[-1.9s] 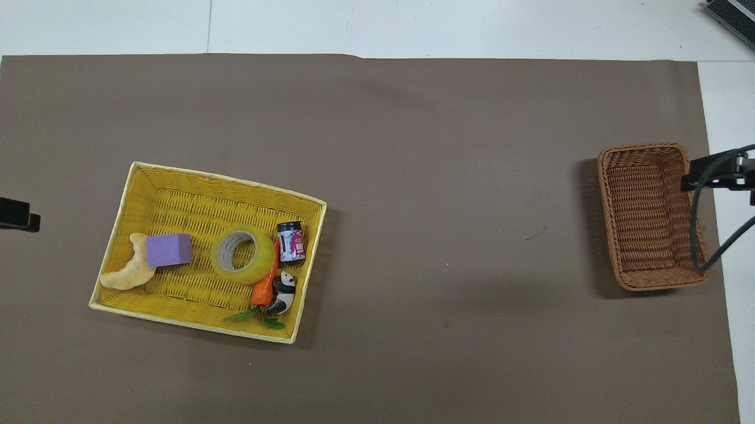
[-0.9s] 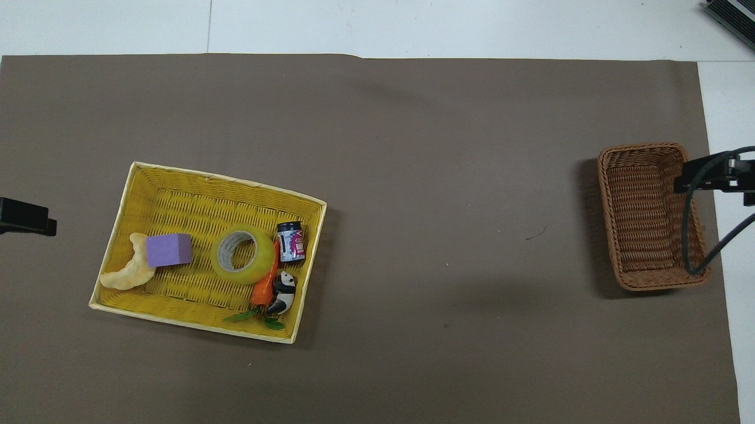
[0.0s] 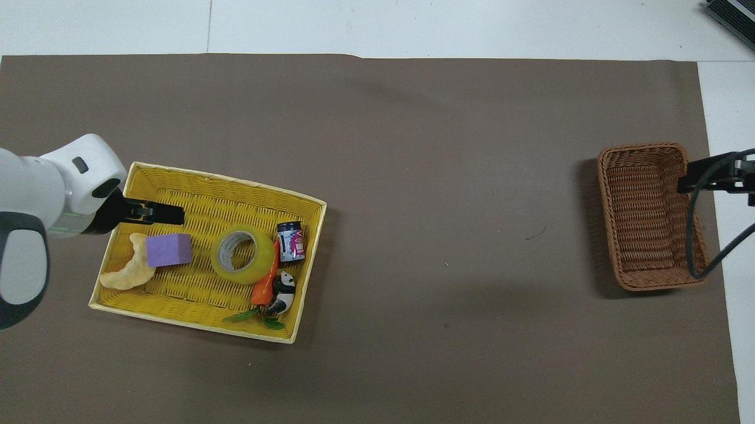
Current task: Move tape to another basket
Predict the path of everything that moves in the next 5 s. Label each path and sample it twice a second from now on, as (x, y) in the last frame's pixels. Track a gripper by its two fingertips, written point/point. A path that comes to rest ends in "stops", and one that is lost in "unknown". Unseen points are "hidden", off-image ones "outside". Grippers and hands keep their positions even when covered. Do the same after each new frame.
yellow tape roll: (243, 254) (243, 254) (243, 254) (240, 244) (210, 196) (259, 183) (354, 213) (416, 221) (442, 216) (450, 215) (481, 210)
robot's left gripper: (178, 215)/(129, 212) (224, 240)/(180, 234) (242, 250)/(216, 247) (224, 241)/(214, 241) (190, 199)/(179, 201) (247, 191)/(235, 195) (345, 224)/(334, 229) (404, 231)/(393, 235) (426, 216)/(414, 220) (429, 218)/(417, 222) (428, 209)/(388, 228)
robot's right gripper: (751, 197)/(684, 186) (741, 206)/(676, 195) (741, 208)/(676, 197) (741, 207)/(676, 196) (730, 205)/(665, 196) (617, 209)/(563, 204) (534, 193)/(489, 184) (506, 197)/(462, 183) (491, 206)/(448, 194) (478, 205)/(451, 198) (495, 205)/(470, 197)

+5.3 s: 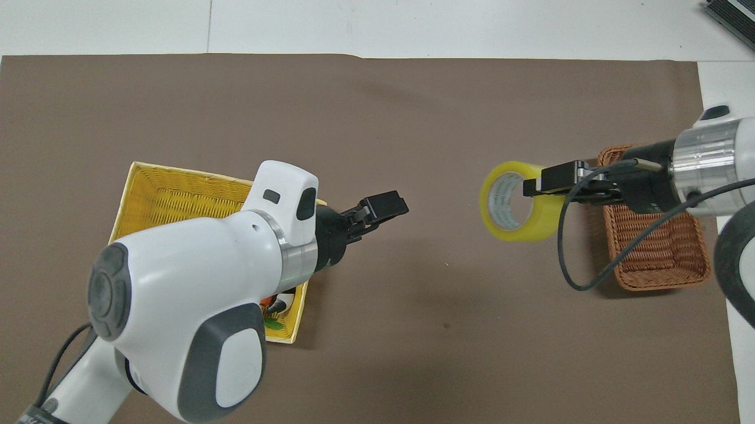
yellow tape roll: (523, 201) (622, 190) (673, 181) (683, 174) (672, 176) (659, 186) (653, 205) (646, 226) stops
robot's left gripper: (402, 204)/(360, 230) (271, 173)/(233, 202) (165, 203)/(110, 215) (125, 209)/(66, 219) (95, 214)/(34, 221) (73, 226)/(9, 233) (57, 229)/outside stops
robot's right gripper: (547, 195)/(523, 189) (648, 180)/(625, 181) (706, 174)/(679, 185) (716, 160)/(688, 177) (690, 163)/(665, 182) (673, 176)/(650, 194) (672, 188)/(640, 211) (673, 198)/(625, 215) (653, 202)/(601, 202) (685, 199)/(626, 191) (747, 210)/(680, 197)

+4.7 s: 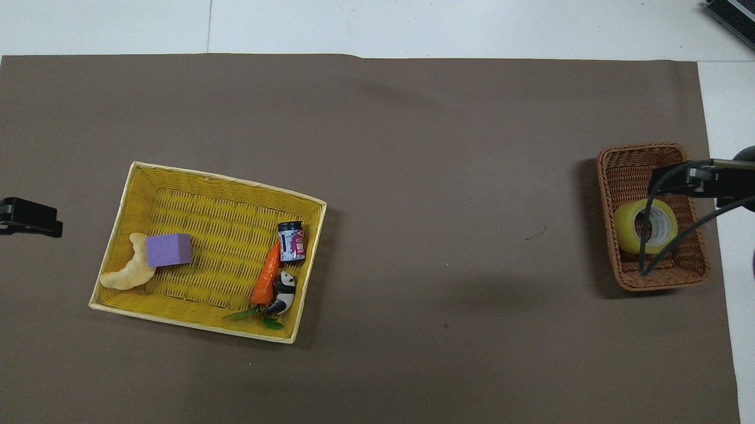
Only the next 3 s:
robot's right gripper: (719, 199)/(654, 189) (752, 225)/(687, 209) (750, 227)/(684, 212) (748, 225)/(682, 211) outside/(691, 214) stops

